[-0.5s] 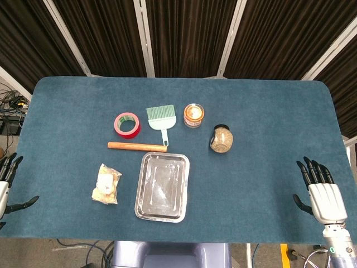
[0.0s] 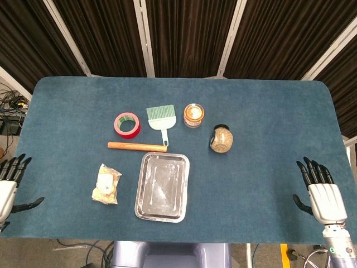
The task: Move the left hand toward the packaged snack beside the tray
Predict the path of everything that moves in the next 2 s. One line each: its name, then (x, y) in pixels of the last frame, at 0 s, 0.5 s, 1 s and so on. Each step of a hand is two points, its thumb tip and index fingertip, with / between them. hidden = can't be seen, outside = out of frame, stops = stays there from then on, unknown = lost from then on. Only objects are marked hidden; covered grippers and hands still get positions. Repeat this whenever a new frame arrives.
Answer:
clear snack bag: (106, 185) (106, 185) (105, 185) (115, 179) (137, 183)
left hand: (44, 198)/(31, 158) (75, 199)/(76, 160) (95, 197)/(96, 169) (110, 191)/(108, 165) (127, 188)/(128, 155)

